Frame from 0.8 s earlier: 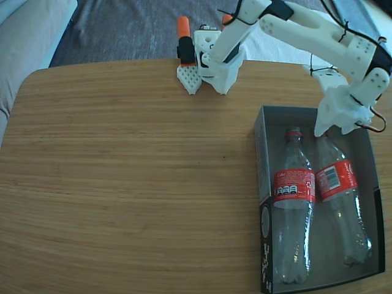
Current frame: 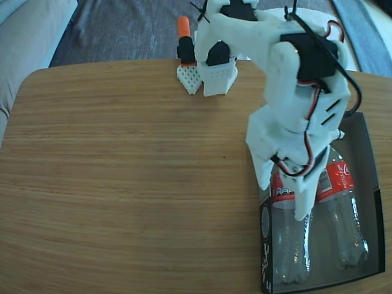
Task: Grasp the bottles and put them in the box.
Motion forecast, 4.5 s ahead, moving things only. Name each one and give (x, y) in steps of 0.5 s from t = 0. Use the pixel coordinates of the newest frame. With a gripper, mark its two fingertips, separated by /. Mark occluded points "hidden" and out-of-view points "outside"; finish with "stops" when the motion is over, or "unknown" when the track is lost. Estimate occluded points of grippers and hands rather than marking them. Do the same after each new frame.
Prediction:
gripper: (269, 189)/(297, 213) (216, 184)/(217, 188) (190, 166)/(190, 168) (193, 159)/(194, 161) (196, 147)/(196, 148) (205, 144)/(205, 145) stops

